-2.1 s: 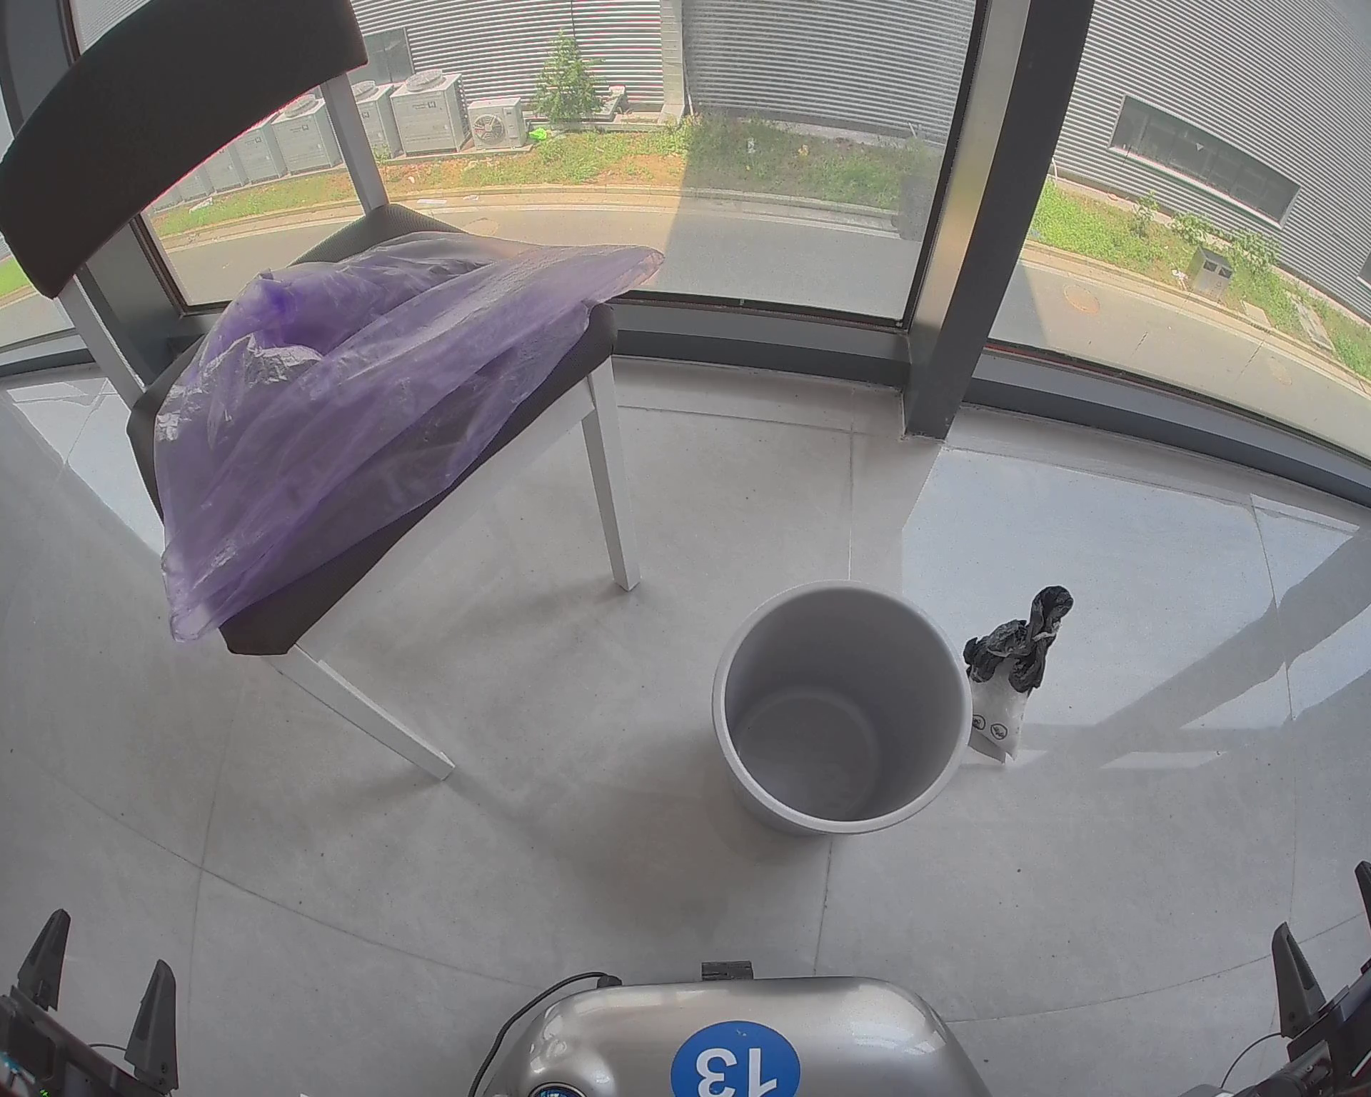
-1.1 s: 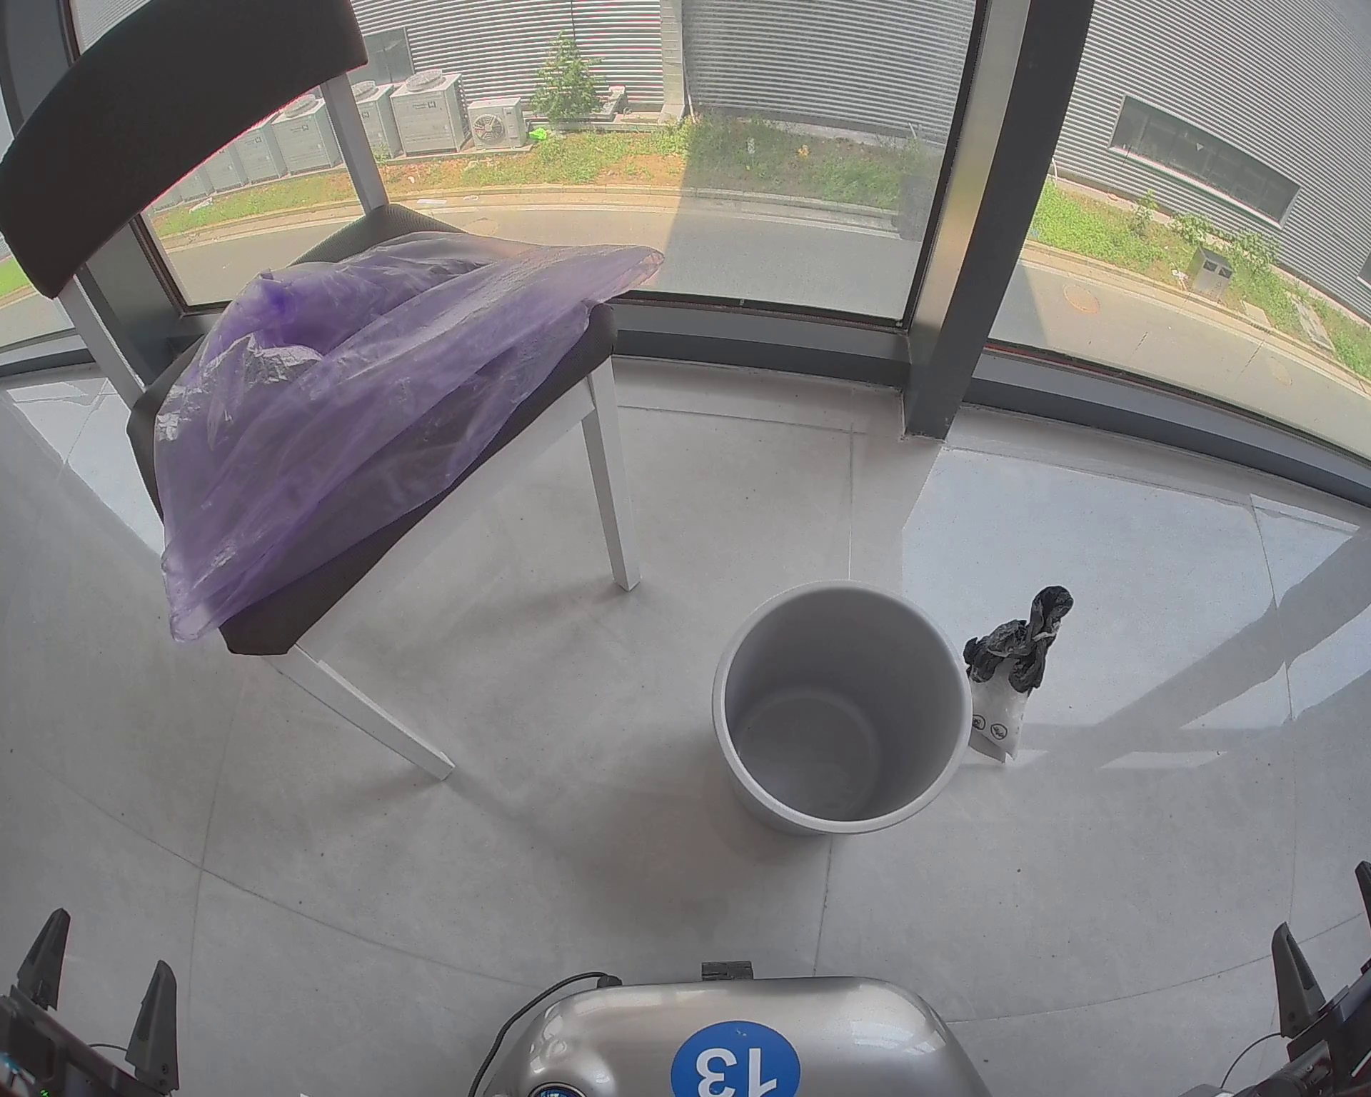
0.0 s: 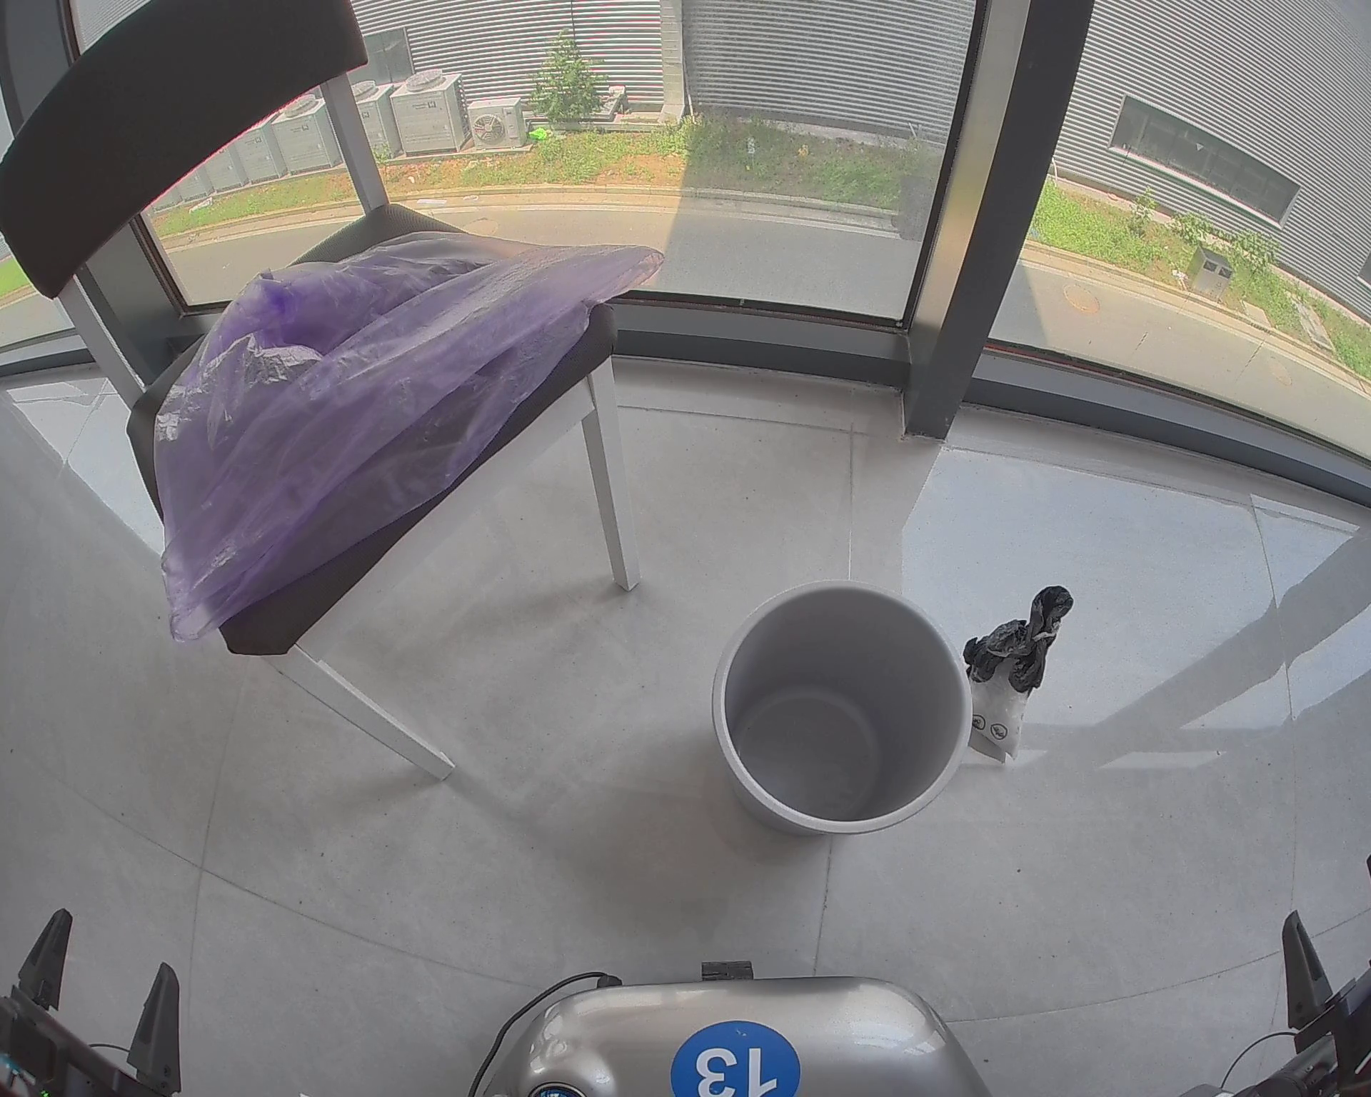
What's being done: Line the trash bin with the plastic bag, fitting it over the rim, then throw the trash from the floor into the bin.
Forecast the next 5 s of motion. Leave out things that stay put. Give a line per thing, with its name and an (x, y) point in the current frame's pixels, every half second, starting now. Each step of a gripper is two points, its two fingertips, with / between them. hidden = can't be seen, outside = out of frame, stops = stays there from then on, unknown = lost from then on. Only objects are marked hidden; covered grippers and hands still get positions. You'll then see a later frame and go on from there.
robot's left gripper: (75, 919)/(177, 976) (76, 920)/(177, 976) (9, 866)/(89, 926) outside/(47, 781) (23, 626)/(130, 711) (51, 623)/(155, 695) (67, 607)/(167, 667) (92, 590)/(189, 641) (101, 588)/(199, 626) (108, 570)/(207, 604) (129, 545)/(230, 581)
robot's right gripper: (1294, 917)/outside (1360, 891)/outside (1370, 838)/outside outside (1365, 545)/outside (1337, 413)/(1367, 512) (1307, 402)/(1339, 504) stops

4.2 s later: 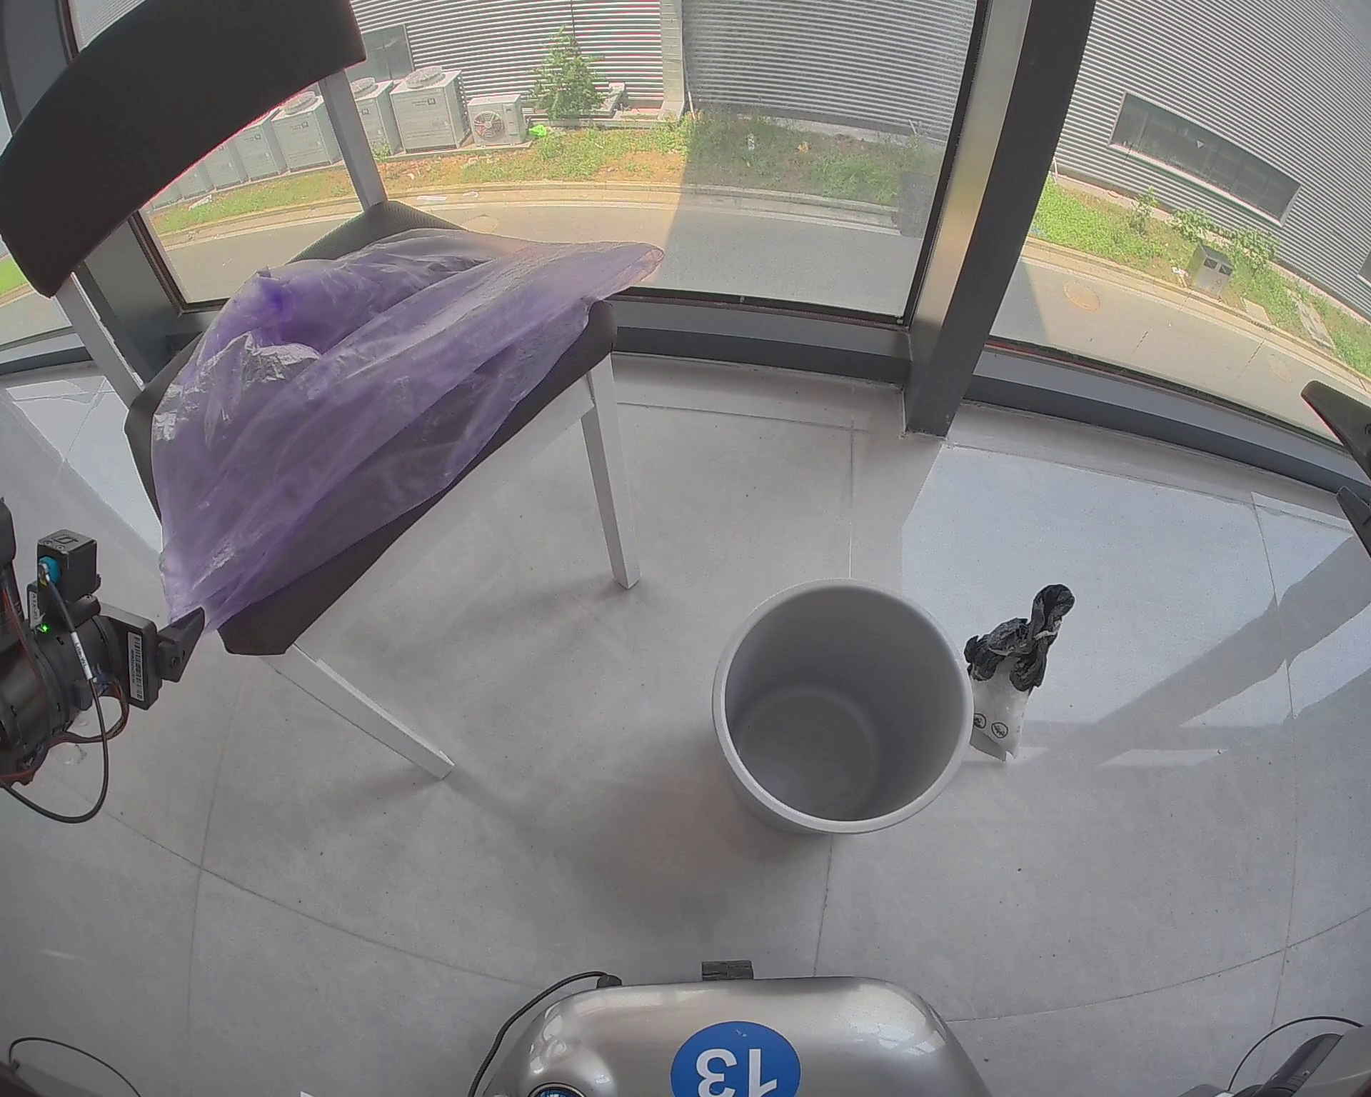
purple plastic bag: (360, 399) (360, 398) (360, 397) (359, 396) (356, 397) (351, 399) (349, 396) (349, 393) (362, 374) (375, 330) (363, 351)
robot's left gripper: (102, 586)/(200, 623) (123, 560)/(224, 596) (133, 554)/(233, 590) (137, 539)/(238, 568) (185, 558)/(190, 560) (169, 548)/(174, 549) (160, 533)/(165, 534) (150, 513)/(155, 513) (166, 400)/(172, 400) (195, 198)/(201, 196) (206, 204)/(211, 202)
robot's right gripper: (1315, 390)/(1345, 494) (1312, 399)/(1343, 501) (1317, 397)/(1345, 500) (1311, 403)/(1338, 507) (1302, 418)/(1329, 520) (1275, 462)/(1304, 551) (1283, 465)/(1311, 551) (1295, 466)/(1322, 548) (1244, 626)/(1302, 634) (1211, 670)/(1279, 642) (1150, 643)/(1220, 634)

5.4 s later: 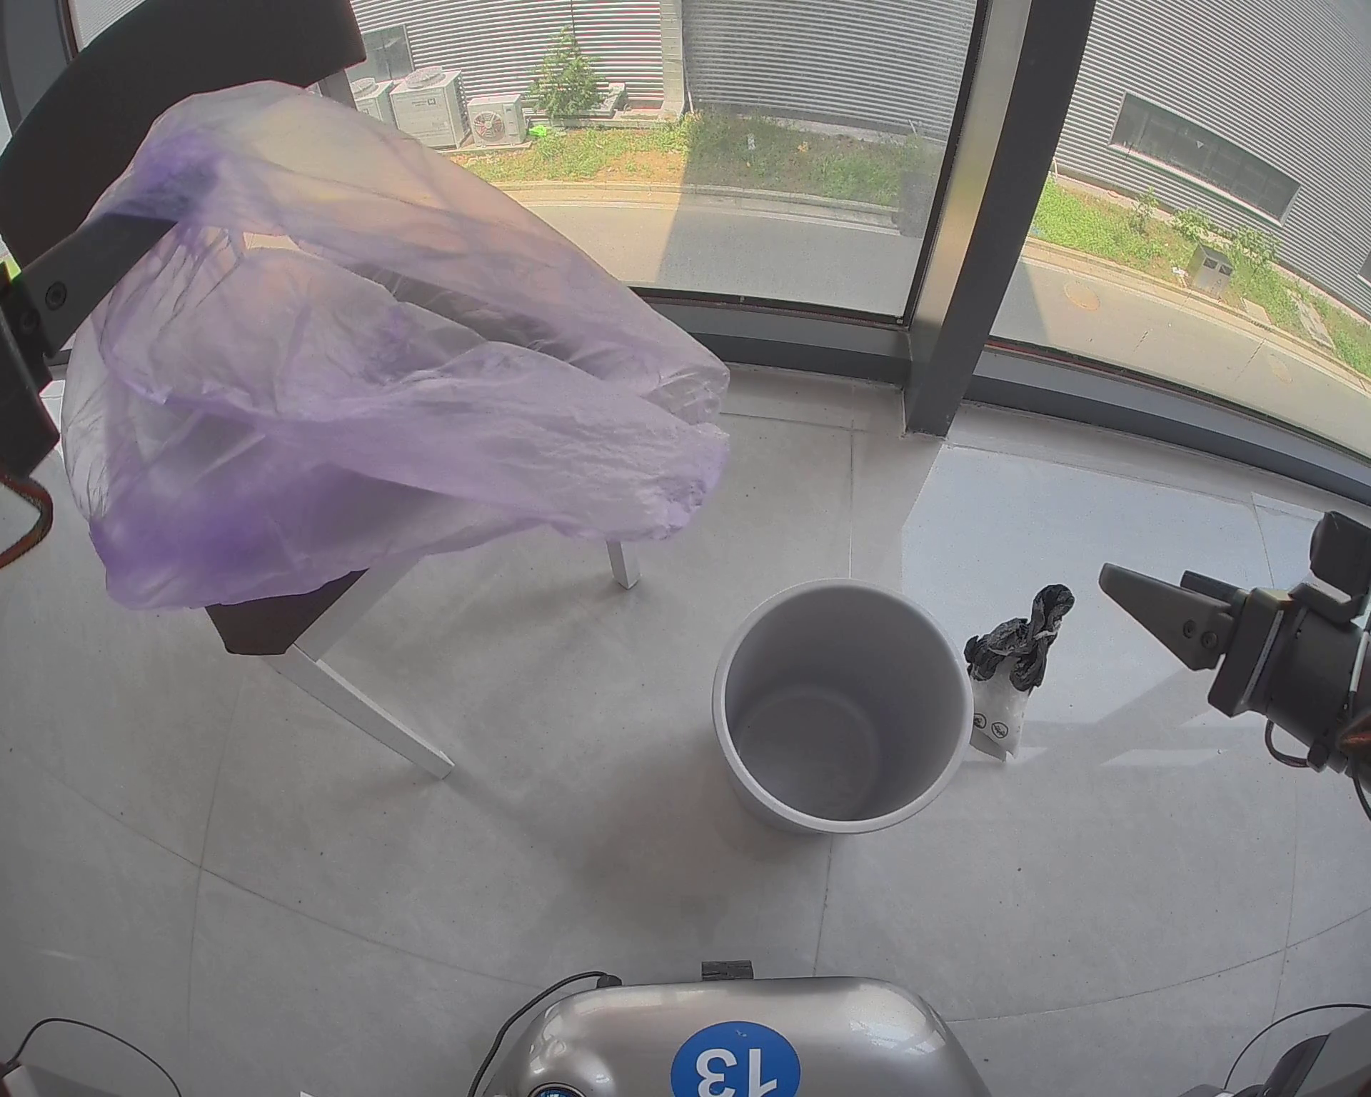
purple plastic bag: (353, 368) (370, 372) (378, 360) (379, 350) (370, 352) (383, 351) (419, 349) (424, 381) (415, 400) (415, 401) (421, 418)
robot's left gripper: (207, 176)/(212, 175) (195, 144)/(198, 143) (165, 119)/(167, 117) (134, 86)/(133, 83) (138, 95)/(137, 93) (158, 63)/(156, 59) (118, 46)/(112, 41) (117, 75)/(111, 71) (116, 93)/(110, 91) (110, 92)/(103, 91) (126, 98)/(119, 96)
robot's right gripper: (1105, 567)/(1181, 580) (998, 518)/(1091, 539) (908, 464)/(1015, 492) (831, 522)/(952, 535) (851, 573)/(972, 569) (1053, 529)/(1137, 551) (1160, 498)/(1229, 537) (1167, 505)/(1237, 541) (1154, 451)/(1229, 487) (1072, 426)/(1161, 462) (943, 512)/(1053, 518)

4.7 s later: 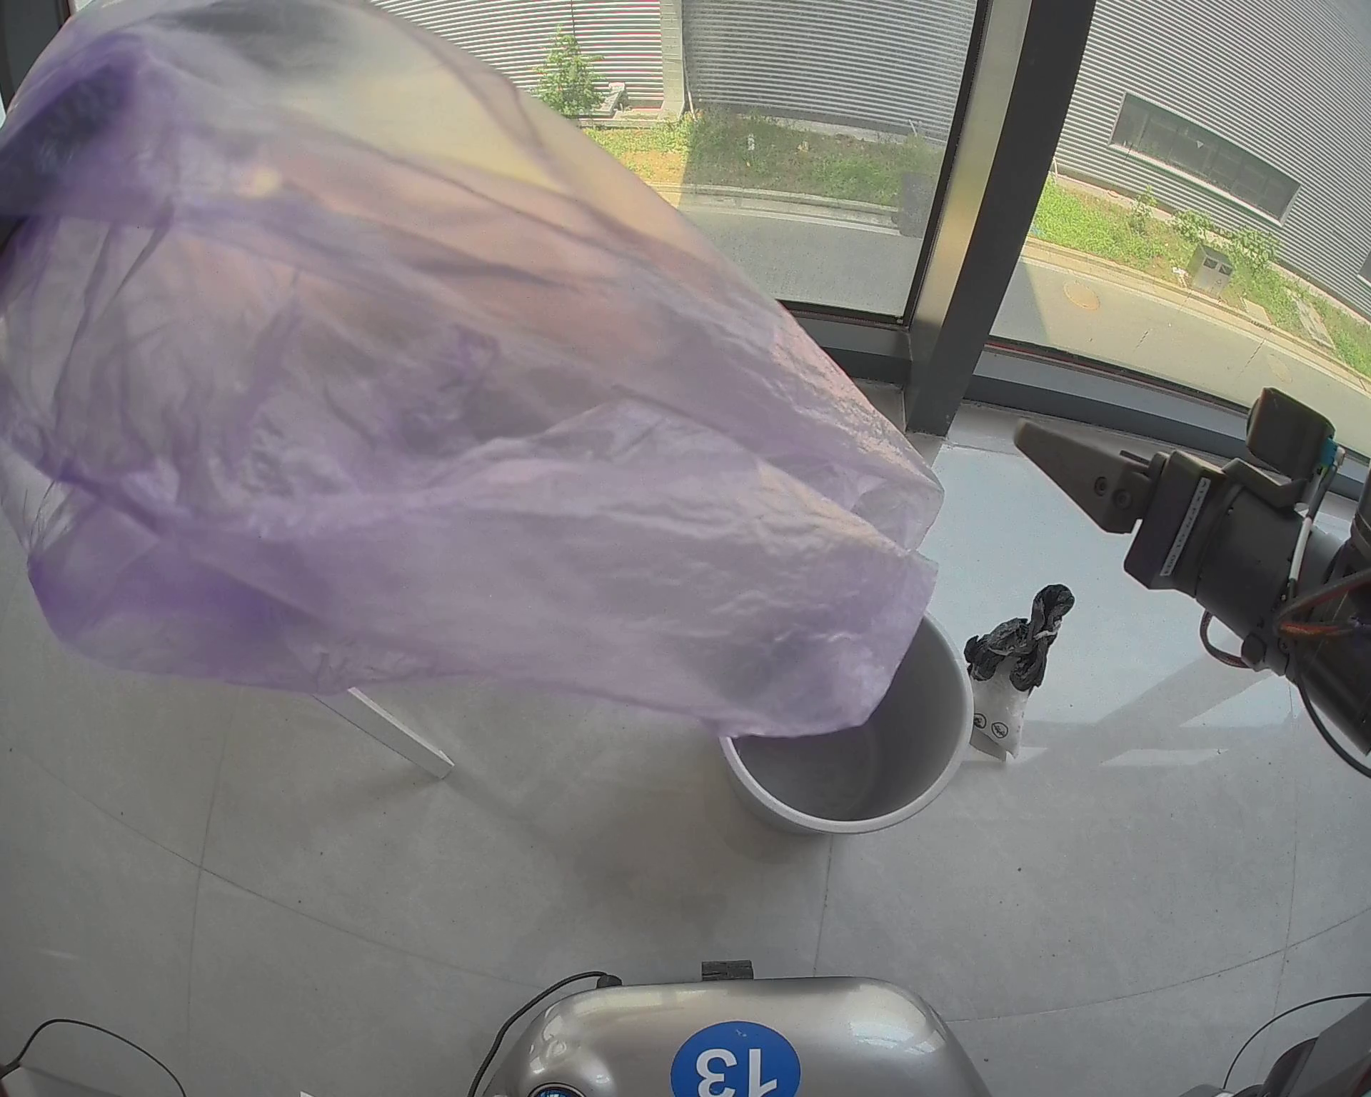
purple plastic bag: (418, 396) (424, 432) (426, 457) (411, 439) (403, 411) (403, 446) (411, 454) (407, 452) (412, 455) (437, 462) (542, 519)
robot's left gripper: (114, 94)/(106, 92) (137, 98)/(131, 97) (150, 97)/(146, 95) (105, 100)/(98, 99) (79, 103)/(71, 102) (80, 124)/(72, 124) (67, 81)/(59, 80) (45, 80)/(37, 80) (31, 94)/(23, 94) (60, 136)/(52, 136) (244, 215)/(243, 216)
robot's right gripper: (1016, 433)/(1114, 463) (913, 587)/(1028, 570) (831, 796)/(960, 707) (886, 621)/(1000, 590) (864, 559)/(977, 549) (830, 540)/(941, 544) (790, 578)/(901, 583) (790, 580)/(897, 584) (850, 585)/(855, 586) (874, 590)/(879, 590) (981, 634)/(986, 634)

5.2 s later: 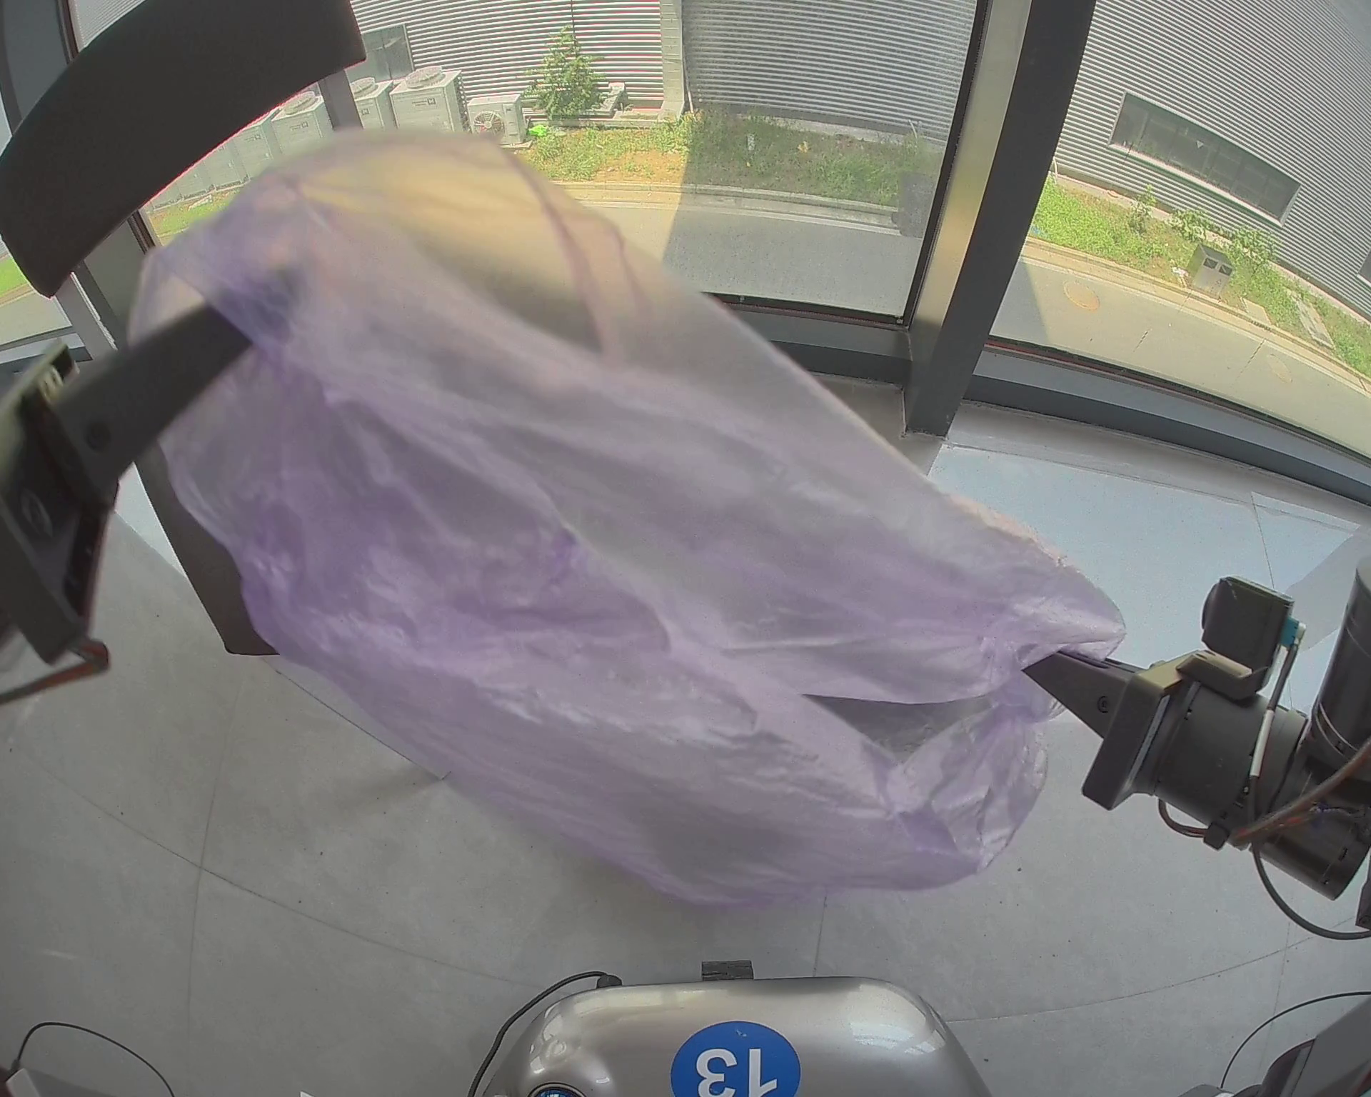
purple plastic bag: (600, 553) (675, 729) (683, 748) (725, 776) (764, 776) (840, 724) (900, 694) (939, 710) (939, 740) (920, 750) (908, 724)
robot's left gripper: (318, 360)/(321, 364) (339, 597)/(344, 602) (330, 636)/(336, 641) (400, 672)/(406, 678) (487, 618)/(493, 624) (704, 578)/(712, 583) (859, 552)/(867, 557) (886, 614)/(893, 617) (849, 666)/(855, 669) (796, 672)/(802, 674) (744, 632)/(750, 633)
robot's right gripper: (1030, 648)/(1034, 647) (1057, 638)/(1062, 637) (1075, 690)/(1080, 687) (1083, 723)/(1089, 720) (1072, 745)/(1077, 741) (1035, 666)/(1040, 662) (1024, 673)/(1029, 669) (1067, 659)/(1071, 655) (1046, 678)/(1050, 675) (1019, 659)/(1024, 656) (1025, 594)/(1029, 593)

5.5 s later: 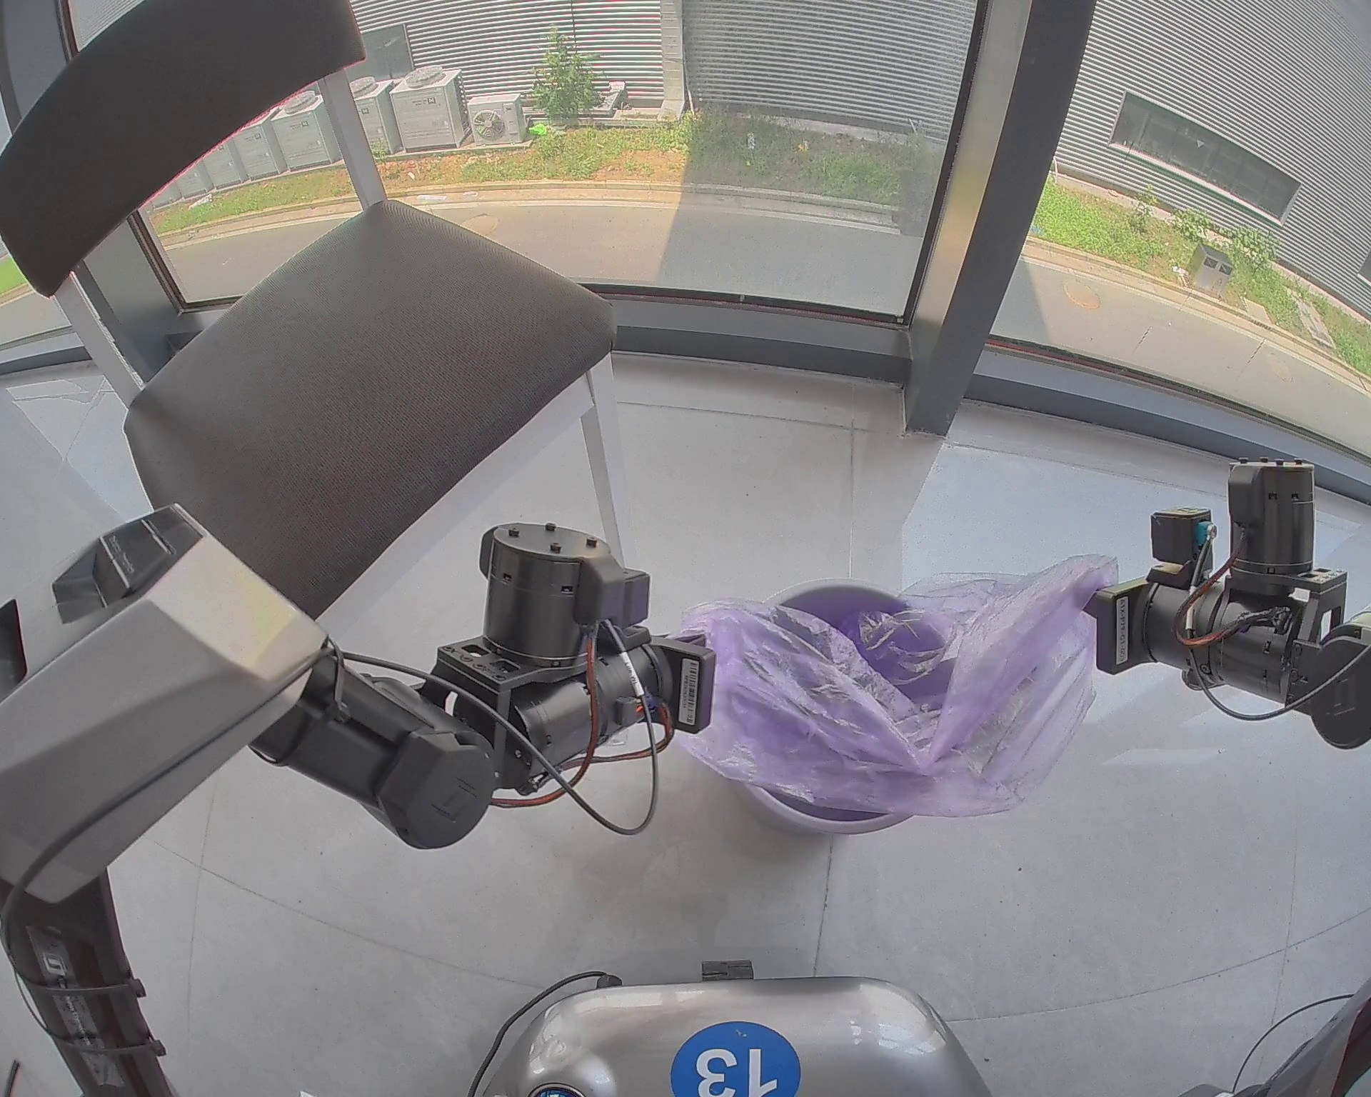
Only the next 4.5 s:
purple plastic bag: (895, 698) (889, 735) (883, 771) (883, 784) (869, 774) (850, 771) (844, 789) (840, 773) (838, 769) (848, 778)
robot's left gripper: (689, 653)/(694, 654) (646, 697)/(652, 699) (665, 740)/(671, 742) (682, 758)/(688, 760) (682, 724)/(687, 726) (646, 715)/(651, 716) (650, 697)/(655, 698) (666, 676)/(672, 678) stops
robot's right gripper: (1084, 594)/(1088, 593) (1117, 657)/(1120, 656) (1118, 736)/(1122, 734) (1107, 757)/(1111, 755) (1063, 711)/(1067, 710) (1043, 731)/(1047, 730) (1044, 788)/(1048, 786) (1027, 752)/(1031, 751) (1023, 747)/(1027, 746) (1027, 786)/(1063, 773)

